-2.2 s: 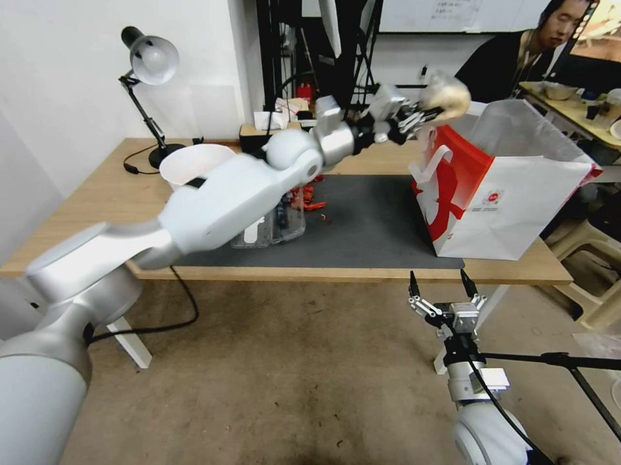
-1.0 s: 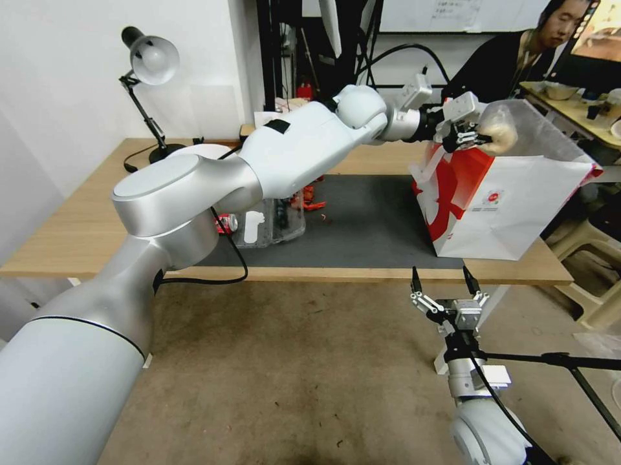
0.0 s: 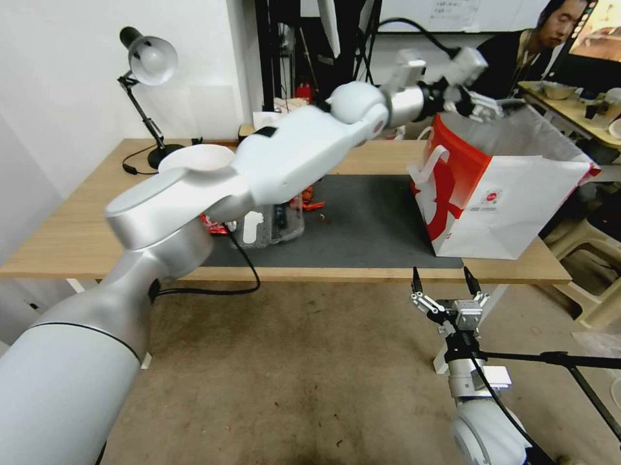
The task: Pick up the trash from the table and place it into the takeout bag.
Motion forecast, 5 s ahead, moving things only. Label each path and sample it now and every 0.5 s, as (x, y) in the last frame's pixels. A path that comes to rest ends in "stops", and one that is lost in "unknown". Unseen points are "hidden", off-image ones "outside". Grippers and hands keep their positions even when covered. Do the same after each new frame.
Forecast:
robot's left gripper: (498, 77) (395, 71) (325, 106) (251, 130) (213, 174) (202, 215) (198, 249) (196, 262) (199, 243) (200, 227) (198, 224)

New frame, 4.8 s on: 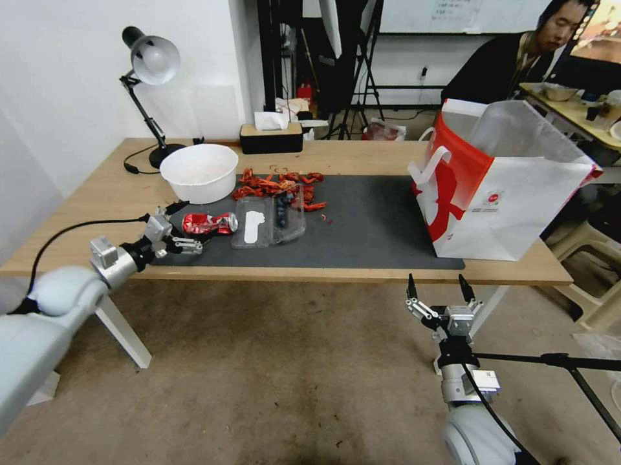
crushed red soda can: (210, 224) (209, 223) (209, 223) (208, 223) (206, 223) (212, 220) (242, 178) (322, 132) (405, 93) (484, 85) (519, 108)
robot's left gripper: (198, 220) (210, 223) (206, 225) (201, 219) (201, 223) (207, 218) (238, 175) (308, 133) (404, 83) (481, 80) (512, 114)

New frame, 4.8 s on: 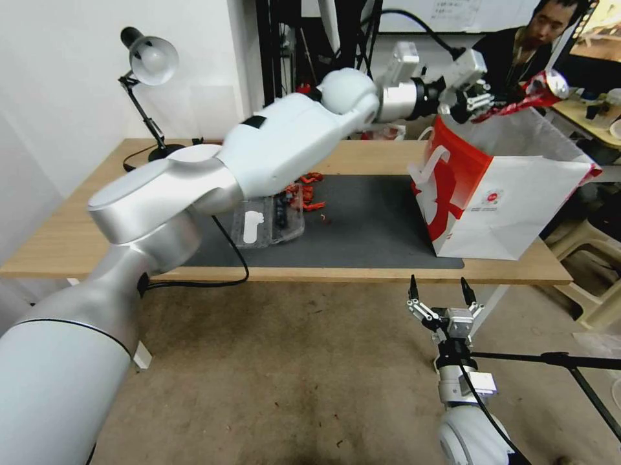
crushed red soda can: (523, 97) (513, 124) hidden hidden hidden hidden hidden hidden hidden hidden hidden
robot's left gripper: (513, 98) (505, 128) (497, 115) (417, 84) (350, 104) (281, 118) (232, 154) (203, 186) (199, 220) (189, 251) (184, 267)

